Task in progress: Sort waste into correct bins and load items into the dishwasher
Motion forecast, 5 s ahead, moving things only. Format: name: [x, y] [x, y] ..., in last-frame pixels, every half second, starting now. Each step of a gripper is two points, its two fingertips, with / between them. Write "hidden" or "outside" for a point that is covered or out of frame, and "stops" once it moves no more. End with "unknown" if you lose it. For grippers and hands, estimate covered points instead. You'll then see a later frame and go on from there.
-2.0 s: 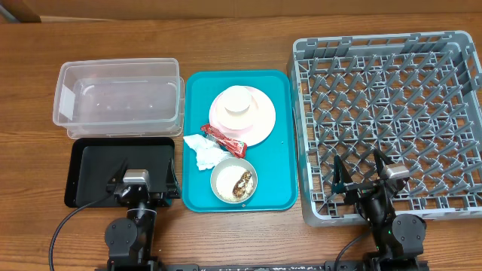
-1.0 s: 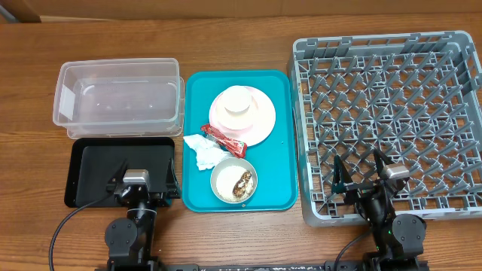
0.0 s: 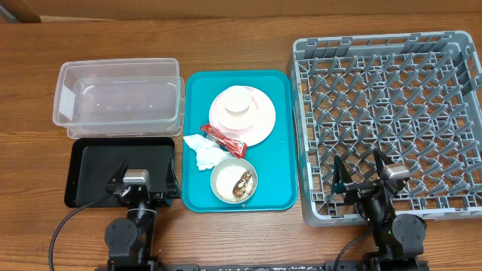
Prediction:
robot's left gripper: [129, 160]/[170, 159] [129, 160]/[170, 159] [129, 160]/[170, 159] [129, 160]/[170, 159] [129, 160]/[170, 159] [129, 160]/[170, 159] [129, 160]/[170, 159] [129, 160]/[170, 159] [129, 160]/[170, 159] [129, 160]/[170, 159] [139, 161]/[179, 163]

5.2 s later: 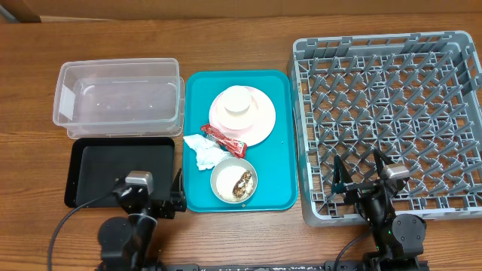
grey-white bowl: [233, 181] [233, 181] [233, 181] [233, 181] [233, 181] [234, 181] [235, 181] [236, 181] [237, 177] [219, 176] [181, 172]
brown food scrap: [242, 184] [242, 184] [242, 184] [242, 184] [242, 184] [242, 184] [243, 184] [244, 184] [244, 180] [227, 179] [188, 175]
white rice: [232, 183] [232, 183] [232, 183] [232, 183] [232, 183] [232, 183] [233, 183] [235, 183] [235, 178] [218, 177] [179, 174]
robot's left gripper: [141, 167]/[180, 170] [154, 148]/[192, 153] [202, 149]/[202, 149] [247, 177]/[251, 178] [237, 186]/[247, 188] [207, 173]/[219, 174] [209, 179]/[218, 180] [214, 184]/[214, 184] [216, 175]/[216, 175] [196, 175]/[196, 175] [143, 182]/[144, 182]

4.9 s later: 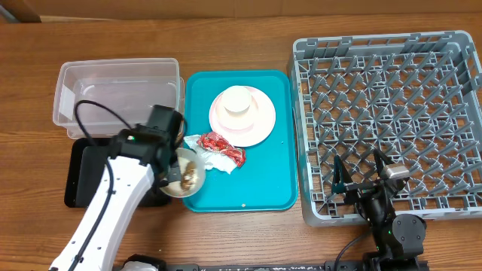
grey-white bowl: [181, 172] hidden [94, 154] [98, 151] [102, 149] [102, 147] [100, 149] [104, 148] [107, 146] [112, 144] [116, 144]
brown food scrap: [188, 175] hidden hidden hidden hidden hidden [160, 170] [160, 169] [160, 169] hidden hidden
white rice: [179, 174] hidden hidden hidden hidden [142, 172] stops
robot's left gripper: [153, 180]/[153, 180] [105, 177]/[105, 177] [79, 165]/[79, 165] [81, 161]/[81, 161] [95, 148]/[95, 148] [87, 148]/[87, 148] [94, 146]/[94, 146] [93, 145]/[94, 145] [101, 137]/[101, 137] [99, 140]/[99, 140] [111, 134]/[111, 134]

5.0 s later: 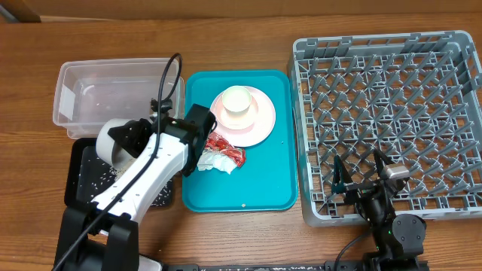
grey-white bowl: [117, 143] [115, 145] [140, 133] [207, 122] [256, 157] [268, 175] [265, 180] [253, 181] stops
robot's left gripper: [111, 134]/[111, 134] [104, 138]/[104, 138] [106, 121]/[107, 121] [187, 121]/[187, 121] [242, 153]/[242, 153] [256, 173]/[256, 173] [245, 173]/[249, 174] [242, 177]/[247, 178] [227, 161]/[236, 163] [199, 149]/[222, 146] [199, 154]/[220, 147]

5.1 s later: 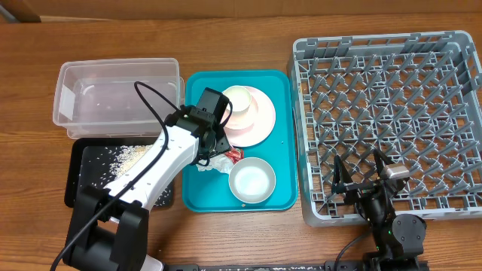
red wrapper: [221, 148] [221, 148] [221, 148] [221, 149] [220, 150] [204, 142] [165, 120] [135, 106] [128, 108] [130, 113] [130, 113]
robot's left gripper: [200, 153]/[220, 145] [204, 149]/[216, 143] [202, 148]/[215, 141] [206, 151]/[211, 148] [208, 148]/[209, 148] [208, 141]/[208, 141] [172, 118]/[172, 118] [107, 110]/[107, 110] [105, 112]/[114, 86] [144, 112]/[158, 99] [197, 152]/[221, 151]

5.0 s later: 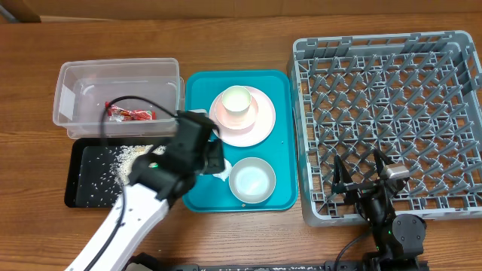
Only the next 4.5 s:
crumpled white napkin: [208, 157] [208, 157] [210, 156] [211, 154] [212, 154] hidden [151, 108] [151, 107] hidden [146, 105]
robot's left gripper: [197, 152]/[221, 151] [201, 154]/[225, 154] [202, 157]/[227, 157] [215, 160]/[218, 160] [215, 127]/[215, 127] [153, 84]/[155, 83] [129, 98]/[151, 90] [156, 103]/[192, 90] [189, 131]/[227, 124] [219, 133]/[257, 133]

